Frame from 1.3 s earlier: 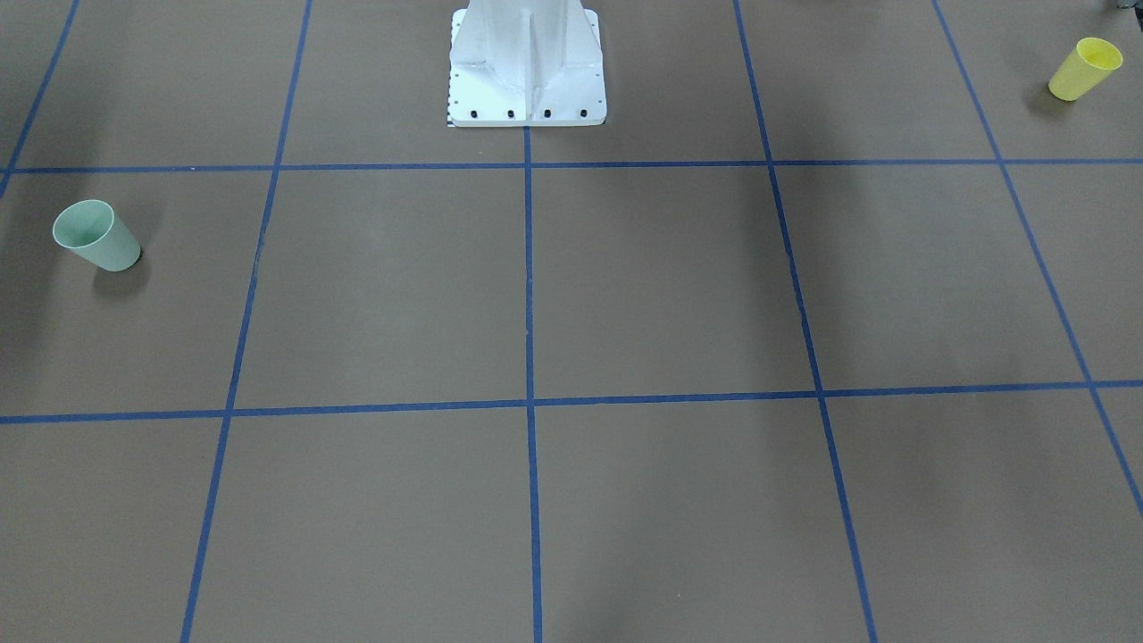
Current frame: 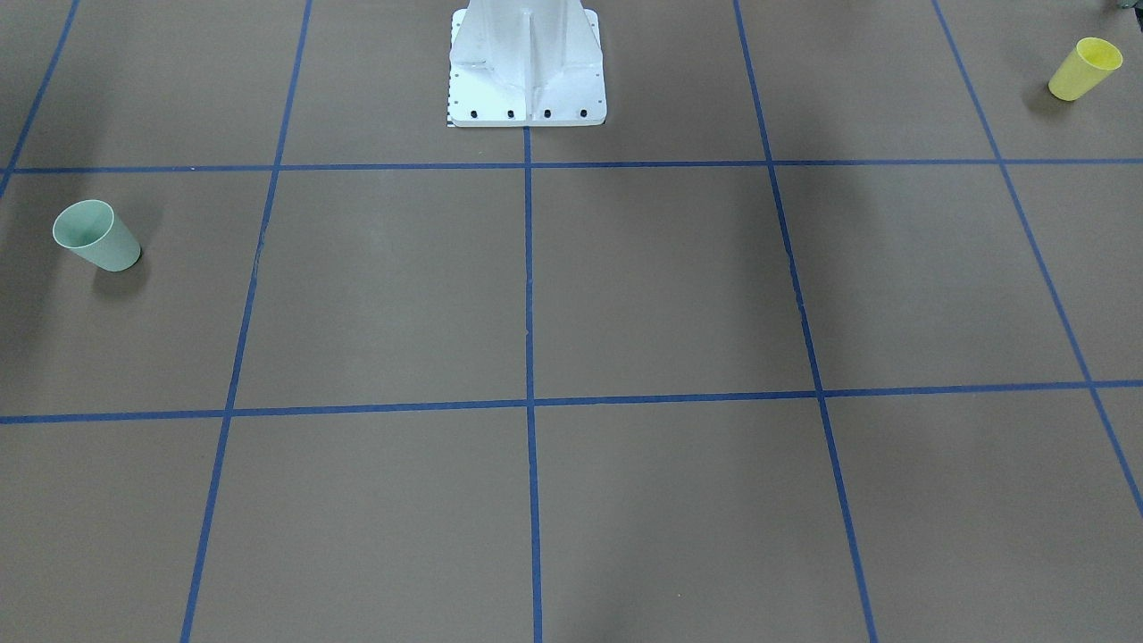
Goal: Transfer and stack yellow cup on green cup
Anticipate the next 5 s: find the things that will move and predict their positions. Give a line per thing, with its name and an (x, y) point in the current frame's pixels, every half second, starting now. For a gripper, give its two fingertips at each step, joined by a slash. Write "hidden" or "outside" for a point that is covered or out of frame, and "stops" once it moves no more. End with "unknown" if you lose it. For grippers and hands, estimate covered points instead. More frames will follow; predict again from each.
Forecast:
robot's left gripper: outside outside outside outside outside outside outside outside outside (1110, 37)/outside (1078, 52)/(1117, 90)

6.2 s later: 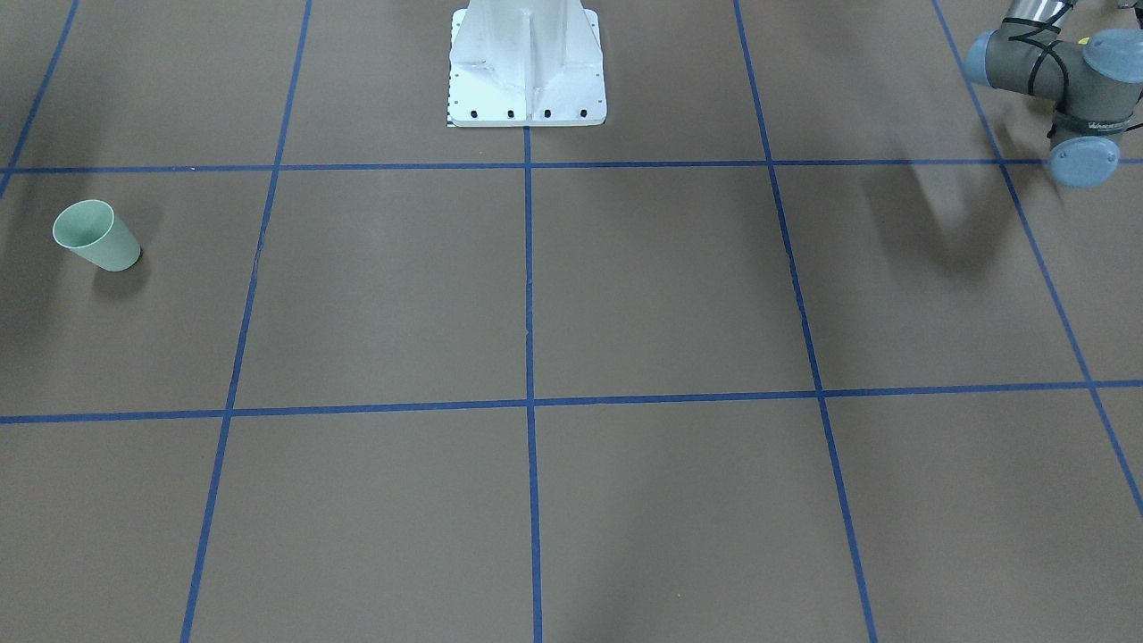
robot's left gripper: (1059, 66)/(1103, 91) (1051, 59)/(1097, 78) (1055, 58)/(1101, 75) (1065, 55)/(1111, 71) (1070, 52)/(1115, 66) (1082, 48)/(1116, 62) (1131, 13)/outside outside outside outside outside

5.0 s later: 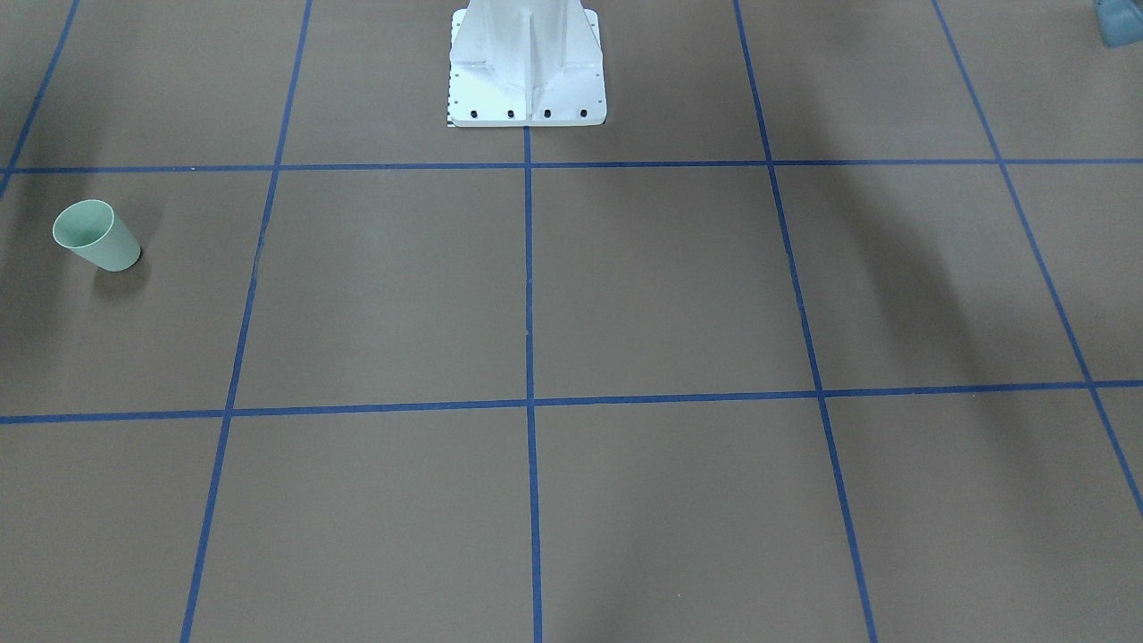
yellow cup: hidden hidden hidden hidden hidden hidden (822, 170) (738, 173) (652, 176) (574, 179) (568, 179)
robot's left gripper: outside outside outside outside outside outside/(1114, 218) (844, 226)/(792, 182) (665, 188)/(642, 141) (581, 200)/(569, 156) (570, 216)/(560, 172) (563, 215)/(553, 171)
robot's right gripper: outside outside outside outside outside outside outside outside (37, 302)/outside (253, 230)/(178, 260) (405, 176)/(338, 214)

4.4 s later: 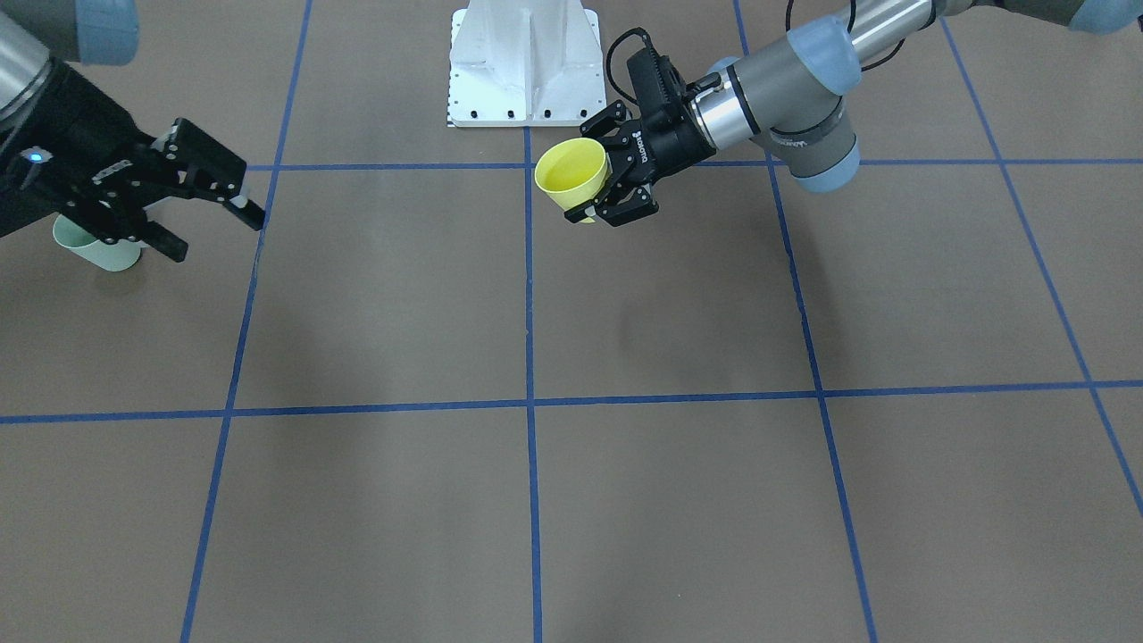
yellow cup: (575, 179) (569, 179) (566, 175) (564, 171) (563, 170) (564, 171) (565, 172) (566, 173) (562, 176) (547, 188) (523, 212)
robot's right gripper: (234, 238)/(158, 267) (391, 178)/(324, 217) (492, 167)/(424, 199) (542, 166)/(474, 194) (553, 169)/(487, 195) (559, 173)/(499, 198) (563, 180)/(525, 197) (548, 191)/(540, 194) (542, 197)/(537, 199) (534, 204)/(531, 205) (504, 227)/(501, 228)

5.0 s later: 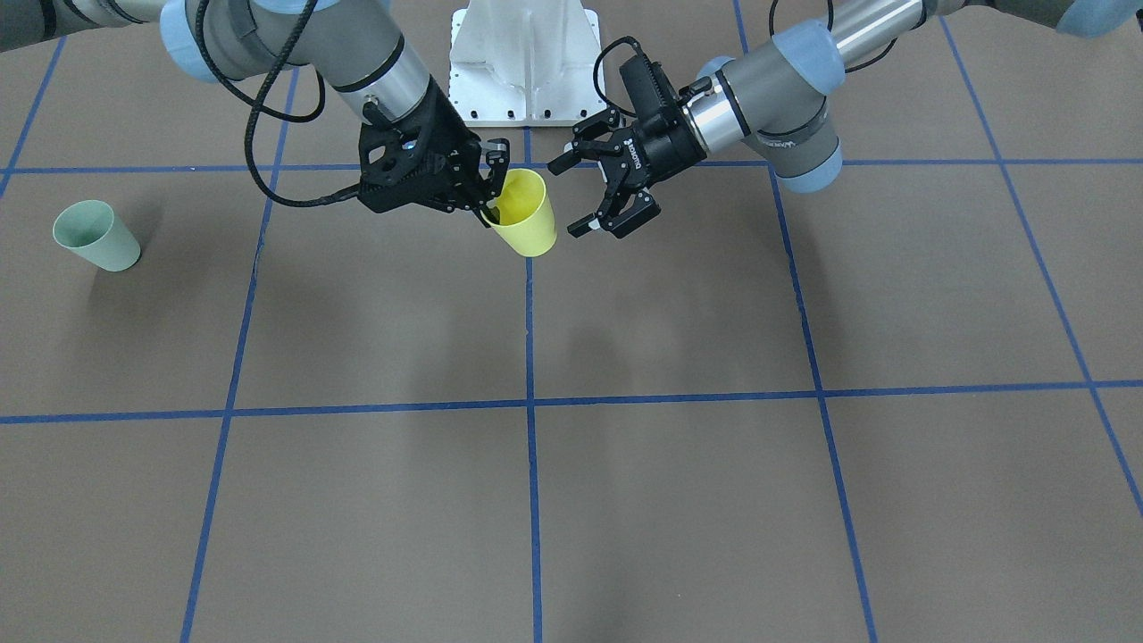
yellow cup: (521, 213) (417, 266) (301, 314) (166, 341) (98, 337) (31, 334) (2, 309) (7, 266) (11, 223) (29, 204) (53, 197)
robot's left gripper: (573, 230)/(555, 173) (588, 254)/(562, 199) (645, 305)/(604, 257) (738, 367)/(684, 326) (870, 417)/(801, 388) (1011, 432)/(931, 402) outside/(1111, 374) outside outside/(1139, 293) outside/(1129, 282) outside/(1129, 281)
robot's right gripper: (501, 229)/(498, 230) (420, 280)/(417, 281) (276, 330)/(273, 330) (120, 356)/(116, 356) outside outside outside outside outside outside (15, 208)/(12, 208)

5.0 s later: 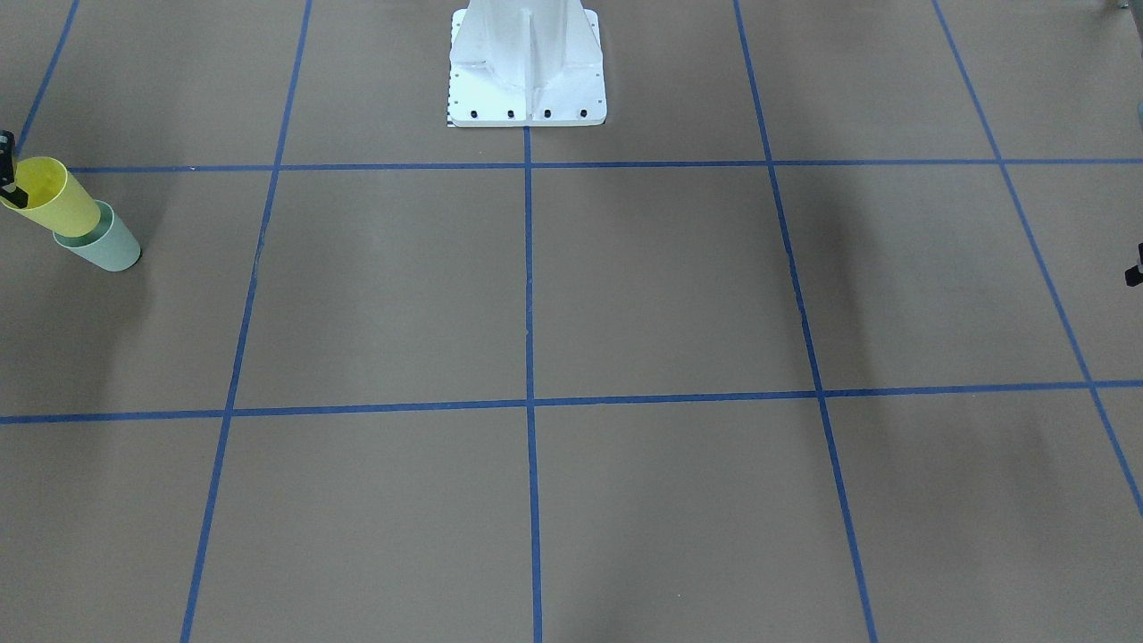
yellow cup: (54, 197) (57, 200) (64, 207) (74, 215) (83, 224) stops
robot's left gripper: outside/(1129, 281) outside/(1129, 281) outside/(1129, 281) outside/(1130, 280) outside/(1131, 275) outside outside outside stops
robot's right gripper: (15, 208)/(12, 208) (20, 210)/(17, 210) (31, 211)/(13, 216) (45, 213)/outside outside outside outside outside outside stops

